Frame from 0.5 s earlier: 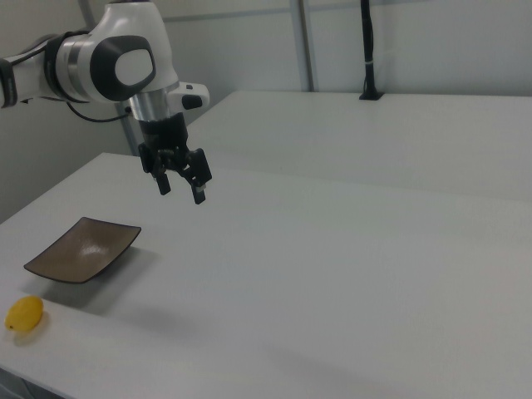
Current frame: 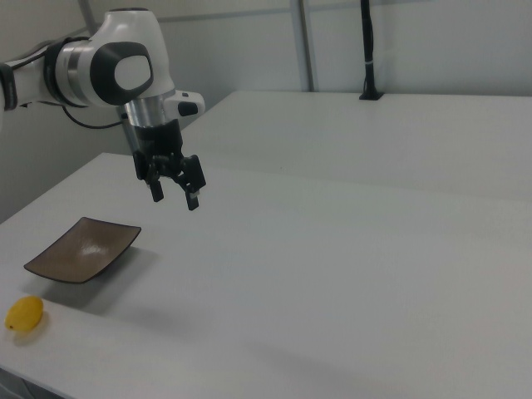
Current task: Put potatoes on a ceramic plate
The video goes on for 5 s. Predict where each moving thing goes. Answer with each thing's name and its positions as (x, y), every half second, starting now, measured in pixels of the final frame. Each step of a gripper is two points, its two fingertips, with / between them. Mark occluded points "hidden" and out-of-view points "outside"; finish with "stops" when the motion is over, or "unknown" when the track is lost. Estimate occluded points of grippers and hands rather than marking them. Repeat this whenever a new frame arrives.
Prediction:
yellow potato: (24, 314) (24, 314) (24, 314) (24, 314) (24, 314) (22, 315) (24, 308) (33, 281) (42, 255) (57, 248) (74, 249)
gripper: (195, 209)/(163, 201) (177, 211)/(145, 202) (108, 233)/(74, 227) (52, 251)/(17, 248) (36, 284)/(2, 282) (33, 305)/outside (33, 315)/(8, 314) (33, 279)/(9, 276) (55, 246)/(32, 242) (71, 254)/(46, 248) (86, 233)/(56, 225)

